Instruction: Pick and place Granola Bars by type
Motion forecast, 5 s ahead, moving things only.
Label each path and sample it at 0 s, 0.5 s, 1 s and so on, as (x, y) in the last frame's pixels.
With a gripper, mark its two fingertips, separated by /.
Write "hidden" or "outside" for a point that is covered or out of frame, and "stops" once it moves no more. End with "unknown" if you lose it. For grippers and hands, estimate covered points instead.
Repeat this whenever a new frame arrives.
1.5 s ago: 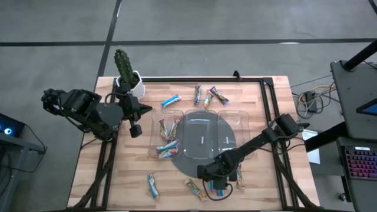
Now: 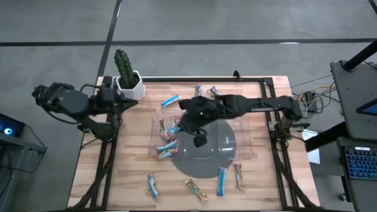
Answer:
blue granola bar: (177, 128) (173, 134) (168, 140) stops
robot's left gripper: (138, 101)/(138, 101) (125, 100)/(125, 100) (121, 98)/(121, 98) (125, 100)/(125, 100) (129, 102)/(129, 102) (134, 110)/(134, 110) (136, 111)/(136, 111) (136, 111)/(136, 111) (138, 112)/(138, 112) (145, 111)/(145, 111) (157, 108)/(157, 108)
robot's right gripper: (177, 130)/(177, 129) (162, 131)/(162, 130) (164, 136)/(162, 131) (166, 130)/(164, 124) (185, 118)/(184, 116) (201, 119)/(201, 119) (221, 111)/(221, 111) (224, 110)/(224, 110) (226, 103)/(226, 103) (229, 93)/(229, 93) (231, 89)/(232, 89)

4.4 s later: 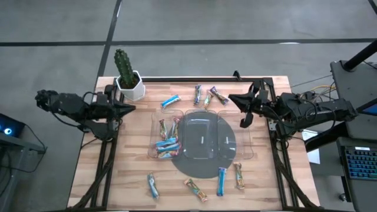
robot's left gripper: (143, 112)/(143, 112) (155, 109)/(155, 109) (158, 100)/(158, 100) (159, 99)/(159, 99) (161, 94)/(161, 94) (168, 83)/(168, 83) (179, 67)/(180, 68) (187, 68)/(190, 74) (191, 76)/(196, 81) (192, 82)/(198, 85) (193, 86)/(200, 88)
robot's right gripper: (229, 95)/(229, 95) (231, 89)/(231, 89) (232, 86)/(233, 84) (238, 74)/(242, 69) (233, 73)/(238, 67) (238, 75)/(238, 75) (241, 75)/(241, 75) (242, 75)/(242, 75) (244, 75)/(244, 75) stops

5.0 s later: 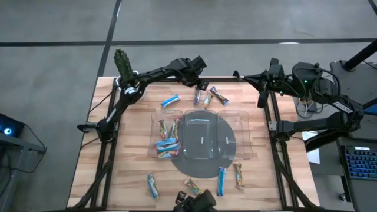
robot's left gripper: (193, 86)/(200, 88) (195, 90)/(202, 91) (193, 87)/(200, 87) (191, 86)/(197, 87) (190, 84)/(197, 86) (190, 78)/(197, 79) (192, 84)/(198, 85) (193, 86)/(200, 88) (195, 88)/(200, 90) (195, 90)/(201, 92) (196, 91)/(201, 92)

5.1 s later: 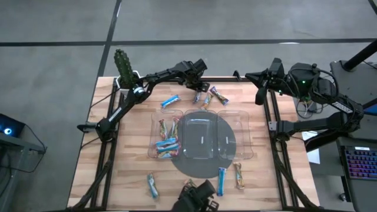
purple granola bar: (198, 94) (200, 92) (199, 87) (201, 95) (204, 104) (201, 118) (200, 121) (198, 125) stops
robot's left gripper: (197, 91)/(201, 92) (201, 88)/(203, 89) (201, 83)/(202, 83) (196, 90)/(197, 91) (205, 110)/(205, 112) (207, 118)/(206, 120) (207, 117)/(206, 120) (204, 113)/(204, 117) (206, 104)/(206, 104) (198, 87)/(198, 87) (188, 89)/(188, 89)

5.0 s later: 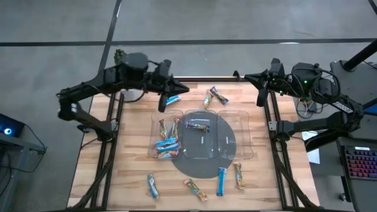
purple granola bar: (219, 95) (219, 95) (219, 95) (219, 95) (219, 95) (219, 95) (219, 95) (219, 95) (219, 95) (219, 95) (213, 101)
robot's left gripper: (188, 89)/(188, 89) (165, 92)/(165, 92) (154, 90)/(154, 90) stops
robot's right gripper: (245, 76)/(245, 76) (244, 78)/(244, 78) (239, 77)/(239, 77) (225, 75)/(230, 69) (218, 83)/(224, 78) (216, 93)/(221, 88) (216, 99)/(220, 95) (218, 97)/(222, 93) (218, 99)/(222, 94) (219, 99)/(221, 97) (219, 91)/(220, 90)

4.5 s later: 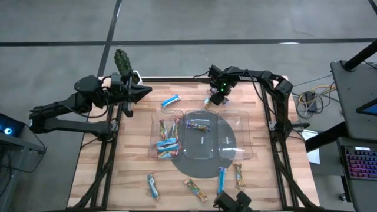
purple granola bar: (219, 95) (213, 101) (207, 107) (202, 116) (199, 131) (200, 134) stops
robot's left gripper: (152, 88)/(152, 88) (152, 88)/(152, 88) (152, 88)/(152, 88) (152, 88)/(152, 88) (152, 88)/(152, 88) (152, 91)/(152, 91) (146, 97)/(146, 97) (135, 94)/(135, 94) (136, 97)/(136, 98) (144, 100)/(143, 106) (151, 107)/(150, 113)
robot's right gripper: (219, 99)/(221, 97) (219, 91)/(220, 90) (213, 99)/(213, 98) (202, 127)/(202, 126) (200, 134)/(200, 132) (200, 134)/(200, 129) (197, 120)/(197, 116) (207, 105)/(206, 100) (209, 115)/(207, 104) (212, 126)/(208, 114) (214, 132)/(209, 120)

